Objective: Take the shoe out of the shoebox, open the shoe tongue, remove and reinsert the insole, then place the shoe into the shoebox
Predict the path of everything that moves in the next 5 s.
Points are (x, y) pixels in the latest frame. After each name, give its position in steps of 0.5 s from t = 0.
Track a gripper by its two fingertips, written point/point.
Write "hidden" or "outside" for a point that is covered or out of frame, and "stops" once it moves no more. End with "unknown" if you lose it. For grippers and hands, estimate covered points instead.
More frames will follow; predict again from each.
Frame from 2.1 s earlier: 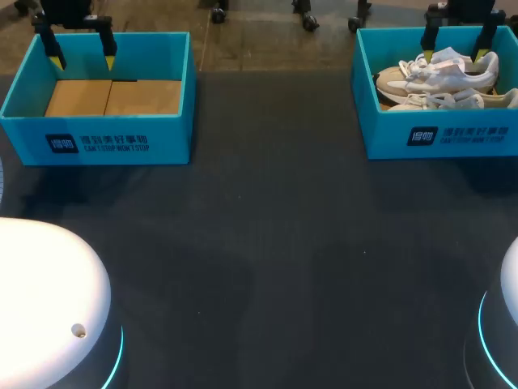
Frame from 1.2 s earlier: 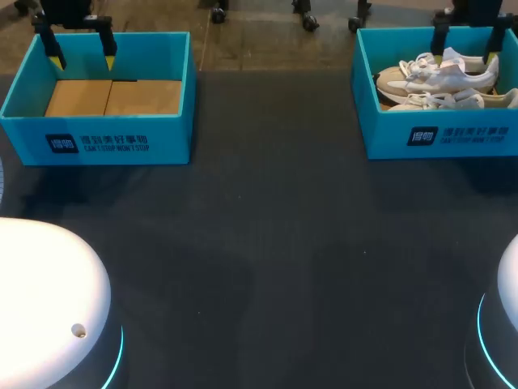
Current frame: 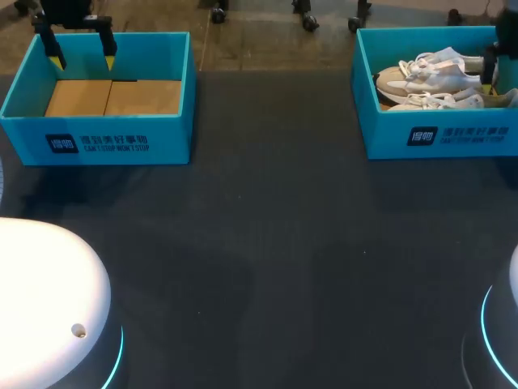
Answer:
white sneaker: (453, 109) (453, 109) (453, 109) (453, 109) (453, 109) (455, 102) (457, 89) (460, 70) (458, 54) (448, 59) (435, 76)
robot's right gripper: (489, 95)/outside (496, 105)/outside (496, 107)/outside (498, 109)/outside (498, 116)/outside (509, 119)/(516, 119) (514, 105)/outside outside outside outside outside

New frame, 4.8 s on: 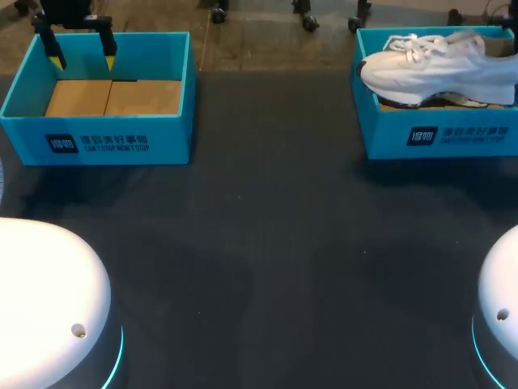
white sneaker: (442, 71) (414, 98) (360, 168) (343, 180) (290, 232) (269, 247) (260, 260) (255, 267) stops
robot's right gripper: outside (496, 95)/(502, 95) (443, 159)/(449, 159) (424, 174)/(430, 174) (372, 226)/(378, 226) (344, 239)/(349, 238) (335, 254)/(340, 254) (332, 258)/(337, 257) (309, 252)/(347, 248) (314, 237)/(359, 223) (333, 240)/(367, 216)

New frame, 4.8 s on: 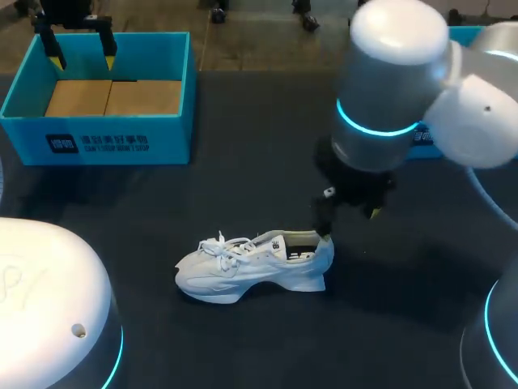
robot's right gripper: (326, 238)/(365, 218) (343, 245)/(366, 218) (368, 254)/(364, 226) (386, 269)/(369, 234) (392, 272)/(379, 236) (381, 275)/(374, 240) (359, 272)/(351, 238) (340, 273)/(333, 239) (327, 275)/(319, 240) (317, 278)/(309, 243) (306, 281)/(300, 246)

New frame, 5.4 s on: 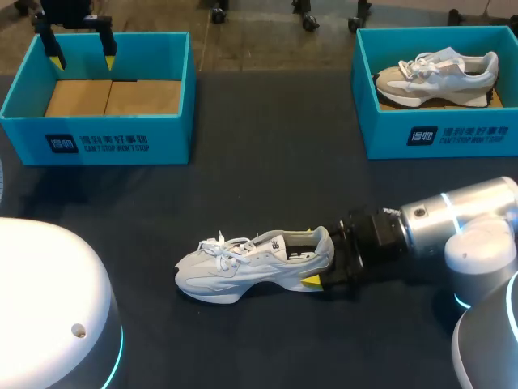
robot's left gripper: (66, 67)/(108, 67) (66, 67)/(108, 67) (66, 67)/(108, 67) (66, 67)/(108, 67) (97, 77)/(139, 77) (132, 120)/(178, 119) (141, 133)/(186, 135) (196, 190)/(246, 192) (201, 203)/(250, 204) (230, 221)/(277, 226) (241, 232)/(287, 239)

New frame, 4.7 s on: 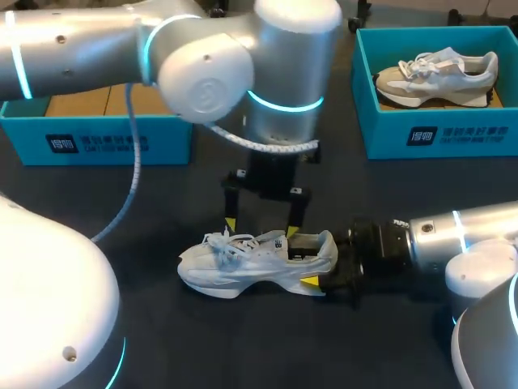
robot's left gripper: (236, 227)/(284, 232) (245, 237)/(290, 244) (241, 243)/(281, 253) (248, 243)/(267, 248) (254, 243)/(256, 244) (233, 241)/(235, 241) (199, 251)/(201, 251) (187, 267)/(201, 265) (176, 248)/(209, 246) (193, 215)/(223, 217) (233, 204)/(234, 204)

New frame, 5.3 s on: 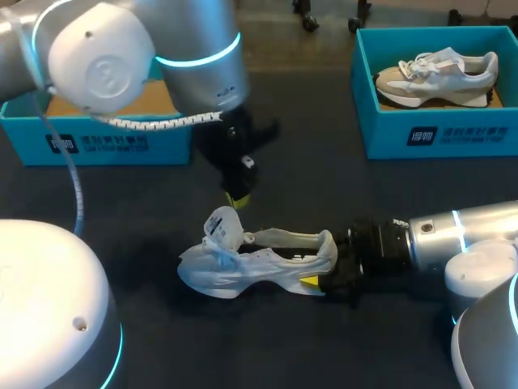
robot's left gripper: (240, 205)/(240, 205) (250, 215)/(250, 216) (268, 229)/(268, 230) (286, 230)/(286, 230) (289, 239)/(289, 240) (297, 253)/(297, 254) (283, 262)/(283, 263) (276, 269)/(274, 273) (276, 264)/(272, 276) (273, 263)/(271, 273) (275, 261)/(275, 263)

